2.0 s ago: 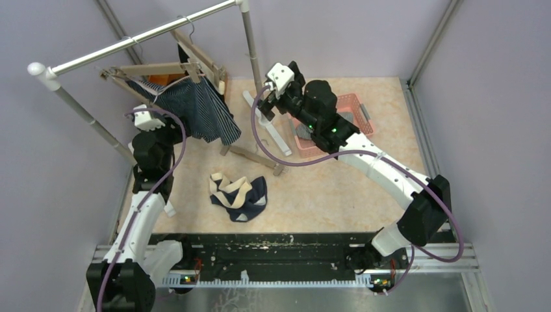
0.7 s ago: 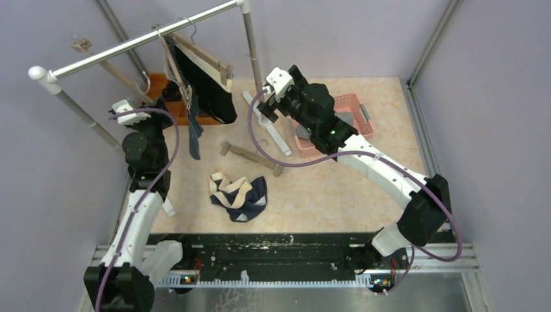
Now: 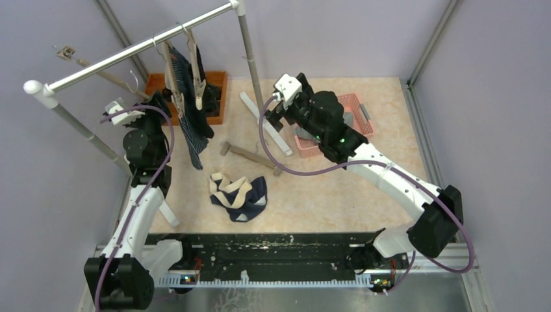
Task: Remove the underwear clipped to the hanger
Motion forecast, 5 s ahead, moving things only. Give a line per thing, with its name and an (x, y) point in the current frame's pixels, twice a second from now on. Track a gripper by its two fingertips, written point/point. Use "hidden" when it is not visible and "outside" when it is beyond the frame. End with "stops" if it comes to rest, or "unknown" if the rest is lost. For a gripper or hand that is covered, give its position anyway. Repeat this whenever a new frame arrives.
navy striped underwear: (187, 108) (184, 110) (176, 102) (174, 110) (170, 110) (170, 106) (176, 110) (181, 114) (186, 116) (188, 114) (186, 111)
black underwear with cream waistband: (201, 91) (202, 86) (197, 80) (199, 87) (197, 86) (196, 82) (198, 86) (198, 90) (200, 92) (202, 90) (202, 86)
wooden clip hanger: (107, 76) (95, 64) (90, 55) (89, 56) (84, 60) (84, 73) (93, 94) (101, 100) (100, 97) (90, 101) (79, 107)
wooden clip hanger: (172, 76) (170, 78) (164, 73) (161, 72) (158, 72) (158, 74) (162, 79) (162, 80) (163, 77) stops
robot's left gripper: (152, 94)/(157, 91) (148, 75)/(153, 72) (138, 60)/(143, 56) (148, 69)/(151, 65) (139, 64)/(140, 59) (127, 60)/(127, 55) (130, 79)/(132, 67) (136, 124)/(147, 109) (140, 137)/(146, 133) (135, 85)/(155, 94) (120, 81)/(142, 87)
robot's right gripper: (265, 109)/(286, 85) (269, 117)/(290, 94) (268, 117)/(289, 95) (266, 117)/(286, 94) (264, 119)/(283, 97) (263, 123)/(281, 101) (262, 126)/(280, 103) (258, 126)/(275, 104) (255, 127)/(272, 105) stops

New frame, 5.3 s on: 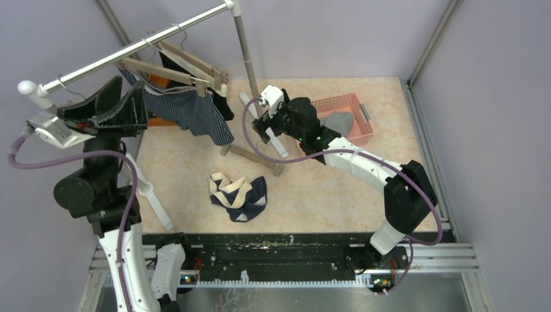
navy striped underwear: (185, 109) (189, 116) (187, 113) (168, 92) (169, 102) (204, 112) (185, 119) (181, 117) (177, 116) stops
wooden clip hanger: (73, 110) (61, 106) (79, 103) (79, 102) (78, 102) (89, 108) (88, 108) hidden hidden hidden hidden
wooden clip hanger: (164, 73) (167, 73) (165, 71) (153, 66) (156, 67) (170, 72) (168, 77) (167, 75) stops
robot's left gripper: (119, 75)/(139, 79) (138, 57)/(151, 58) (165, 51)/(178, 52) (185, 59)/(201, 55) (184, 68)/(206, 60) (159, 75)/(192, 62) (108, 47)/(139, 23) (107, 66)/(140, 39) (99, 92)/(131, 65) (115, 98)/(150, 77) (97, 92)/(133, 74)
robot's right gripper: (253, 127)/(271, 107) (253, 127)/(271, 107) (253, 126)/(270, 106) (250, 117)/(268, 96) (247, 92)/(266, 69) (268, 75)/(290, 51) (290, 68)/(317, 46) (297, 85)/(324, 65) (301, 86)/(330, 67) (300, 87)/(328, 68) (298, 88)/(325, 69)

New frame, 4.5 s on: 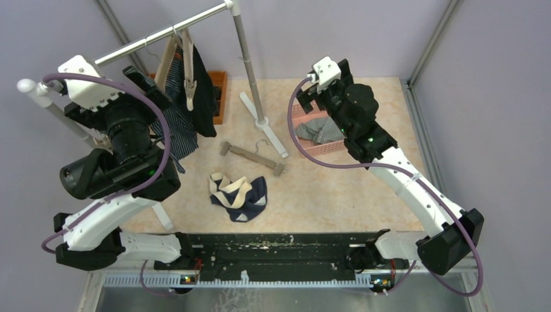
robot's left gripper: (114, 99)/(149, 77) (98, 92)/(134, 74) (102, 109)/(136, 95) (207, 24)/(261, 32) (166, 23)/(214, 64) (207, 77)/(246, 119) (240, 9)/(272, 43) outside/(223, 5) (145, 36)/(178, 37) (127, 71)/(157, 66) (157, 83)/(183, 80)
robot's right gripper: (300, 87)/(328, 67) (298, 88)/(325, 69) (293, 87)/(319, 67) (290, 87)/(316, 66) (285, 87)/(310, 64) (267, 99)/(290, 73) (260, 105)/(282, 78) (269, 106)/(292, 81) (265, 110)/(288, 86) (266, 114)/(288, 90) (267, 115)/(289, 91)

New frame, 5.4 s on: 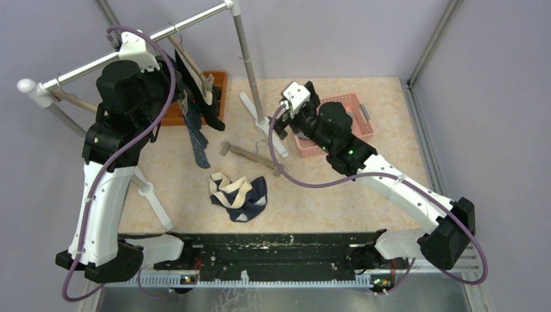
navy striped underwear: (189, 116) (190, 114) (184, 99) (187, 96) (191, 117) (195, 137) (207, 165) (226, 193) (247, 173) (231, 166) (213, 160)
black underwear with cream waistband: (201, 91) (202, 90) (208, 86) (213, 84) (212, 85) (211, 86) (209, 89) (210, 85) (204, 85) (201, 81) (199, 77)
wooden clip hanger: (90, 106) (88, 107) (88, 106) (86, 104) (82, 104) (78, 104) (80, 106) (83, 105) (84, 104) (85, 107) (85, 109)
wooden clip hanger: (172, 76) (170, 72) (170, 63) (175, 65) (182, 87) (189, 109) (196, 135) (228, 174) (239, 150) (220, 141) (200, 133)
wooden clip hanger: (192, 65) (193, 60) (199, 55) (203, 55) (203, 56) (203, 58) (200, 60) (203, 57) (201, 55) (198, 54) (196, 52)
robot's left gripper: (161, 76)/(178, 73) (163, 78)/(181, 75) (173, 79)/(173, 79) (173, 73)/(173, 73) (163, 64)/(164, 64) (174, 104)/(174, 104) (191, 152)/(191, 152) (217, 187)/(217, 187) (222, 165)/(222, 165) (226, 154)/(226, 154) (174, 133)/(174, 133)
robot's right gripper: (269, 116)/(291, 93) (270, 115)/(292, 92) (271, 114)/(293, 91) (272, 112)/(295, 90) (272, 114)/(294, 93) (263, 112)/(284, 90) (260, 104)/(281, 82) (275, 92)/(290, 70) (279, 120)/(281, 97) (278, 122)/(278, 99) (263, 149)/(267, 129)

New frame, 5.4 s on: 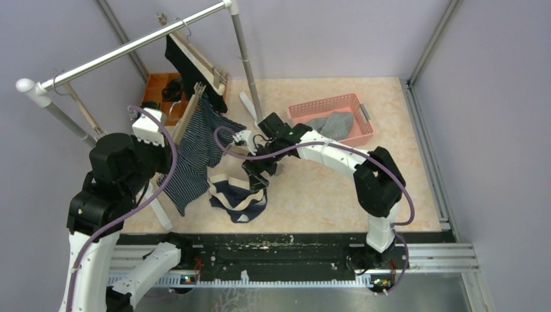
navy striped underwear: (197, 155) (190, 160) (191, 166) (197, 171) (216, 171) (227, 173) (232, 173) (237, 171) (242, 168) (248, 166) (252, 165)
navy underwear with cream waistband: (238, 197) (238, 198) (250, 181) (278, 136) (313, 117) (317, 126) (321, 125) stops
black underwear with cream waistband: (196, 73) (209, 89) (206, 90) (213, 88) (212, 87) (205, 89) stops
wooden clip hanger: (182, 126) (182, 128) (182, 134) (189, 145) (211, 150) (223, 148) (230, 150) (235, 148) (240, 145) (244, 142) (247, 142)
wooden clip hanger: (194, 51) (198, 61) (195, 62) (199, 62) (200, 60) (195, 56) (195, 54) (195, 55) (196, 57) stops
robot's left gripper: (176, 145)/(176, 145) (176, 148)/(176, 148) (174, 148)/(174, 148) (186, 152)/(186, 152) (203, 160)/(203, 160) (211, 160)/(211, 160) (215, 162)/(215, 162) (217, 165)/(217, 165) (223, 156)/(223, 157) (227, 155)/(227, 155) (229, 152)/(229, 152)
robot's right gripper: (251, 191)/(256, 173) (251, 192)/(260, 175) (257, 189)/(257, 189) (274, 113)/(274, 112) (317, 83)/(318, 83) (318, 124)/(323, 122) (316, 77)/(337, 68) (305, 97)/(316, 84) (285, 122)/(290, 107) (280, 126)/(283, 108) (277, 131)/(277, 118)

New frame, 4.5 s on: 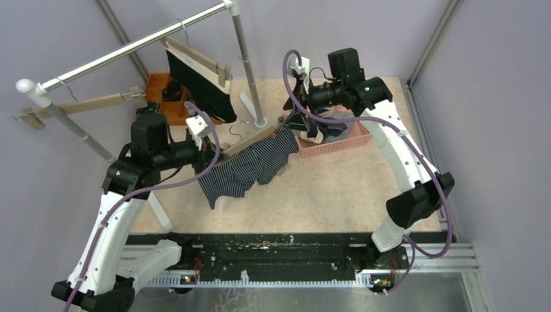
navy striped underwear: (248, 165) (252, 165) (215, 196) (239, 183) (242, 174) (244, 168) (246, 166) (248, 164) (250, 165) (250, 165) (257, 160)
wooden clip hanger: (244, 142) (247, 142) (248, 137) (248, 111) (250, 95) (250, 91) (250, 89) (248, 89) (243, 92) stops
robot's left gripper: (228, 155)/(228, 155) (229, 152)/(229, 153) (228, 150)/(228, 150) (228, 131)/(229, 131) (234, 119)/(234, 119) (235, 116)/(235, 116) (237, 114)/(237, 114) (238, 112)/(239, 114) (229, 121)/(237, 132) (221, 133)/(231, 142) (222, 132)/(232, 141)
robot's right gripper: (280, 127)/(282, 109) (277, 130)/(277, 119) (276, 127)/(277, 113) (264, 117)/(268, 104) (252, 100)/(252, 85) (247, 95)/(245, 87) (245, 91)/(244, 87) (244, 88)/(244, 87) (237, 95)/(237, 94) stops

